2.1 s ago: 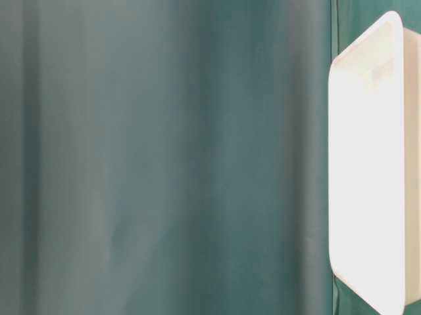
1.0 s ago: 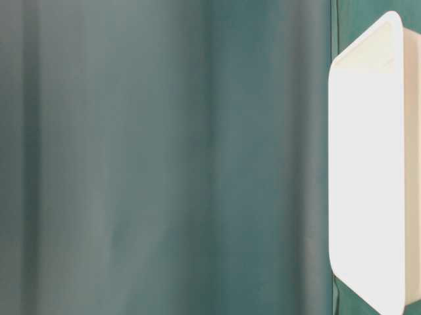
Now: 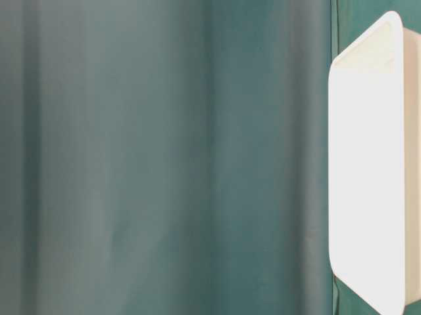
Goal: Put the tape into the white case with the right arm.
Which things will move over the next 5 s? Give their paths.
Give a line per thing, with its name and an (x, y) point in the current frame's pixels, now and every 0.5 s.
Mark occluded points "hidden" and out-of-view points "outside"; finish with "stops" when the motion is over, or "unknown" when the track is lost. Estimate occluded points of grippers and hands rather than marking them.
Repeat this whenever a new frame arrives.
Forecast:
teal tape roll: hidden hidden hidden hidden hidden hidden hidden hidden hidden (408, 175) (362, 170)
robot's right gripper: outside outside (316, 10) (357, 151) (396, 166) outside outside outside outside (367, 171) (333, 164)

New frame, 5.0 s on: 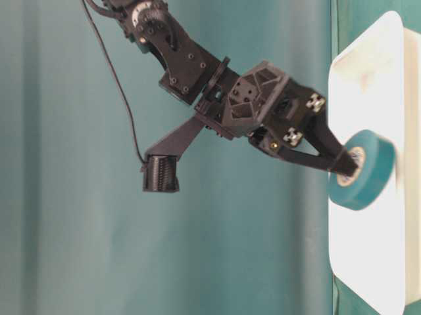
teal tape roll: (362, 170) (364, 166) (367, 162) (396, 164) stops
robot's right gripper: (333, 164) (331, 154) (342, 152) (343, 153) (343, 135) (319, 57) outside outside outside outside outside

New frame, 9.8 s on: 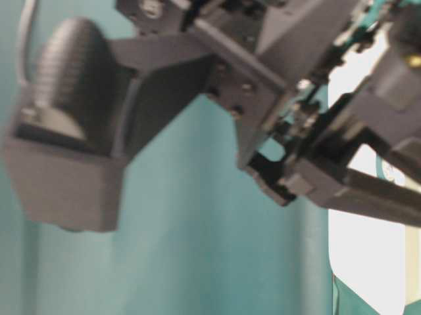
yellow tape roll: hidden hidden hidden hidden (335, 161) (356, 163) (368, 164) stops
robot's right gripper: outside outside (341, 201) (309, 166) (308, 151) (311, 149) (312, 98) (318, 22) outside outside outside

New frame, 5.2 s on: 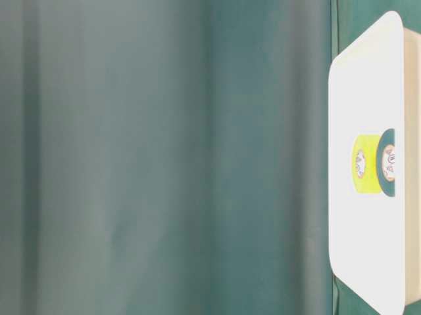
robot's right gripper: outside outside (374, 78) (396, 227) outside outside outside outside outside outside outside

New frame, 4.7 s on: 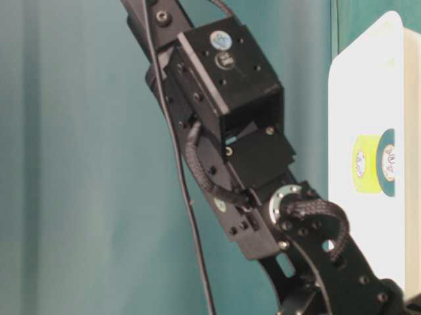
blue tape roll: hidden hidden hidden hidden hidden (353, 259) (361, 240) (385, 237) (397, 237) stops
robot's right gripper: outside outside outside outside (312, 313) (314, 246) (328, 223) (328, 221) (335, 208) (319, 110) (320, 30)

